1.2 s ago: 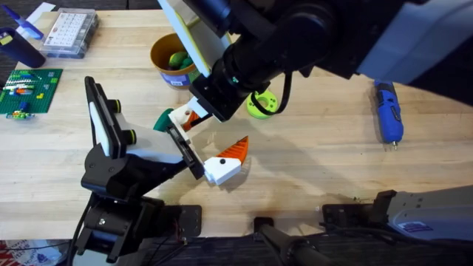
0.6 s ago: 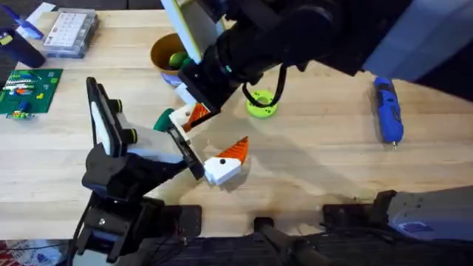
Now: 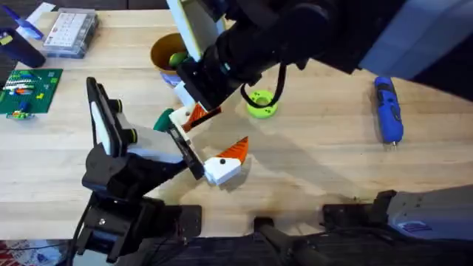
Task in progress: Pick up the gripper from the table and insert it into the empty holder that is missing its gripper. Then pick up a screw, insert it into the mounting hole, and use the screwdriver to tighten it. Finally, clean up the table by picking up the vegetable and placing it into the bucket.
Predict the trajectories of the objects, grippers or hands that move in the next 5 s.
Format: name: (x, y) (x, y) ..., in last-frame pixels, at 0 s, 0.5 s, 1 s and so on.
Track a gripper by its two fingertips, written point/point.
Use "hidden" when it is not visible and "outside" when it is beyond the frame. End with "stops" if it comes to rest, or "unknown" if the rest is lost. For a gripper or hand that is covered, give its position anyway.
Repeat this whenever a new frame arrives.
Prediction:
right gripper: (195, 95)/(198, 98) (197, 102)/(200, 105) (195, 104)/(198, 107) (193, 107)/(196, 110) (193, 110)/(196, 113) (191, 109)/(194, 112) (189, 108)/(192, 111) (189, 108)/(192, 111) (190, 109)/(193, 112) stops

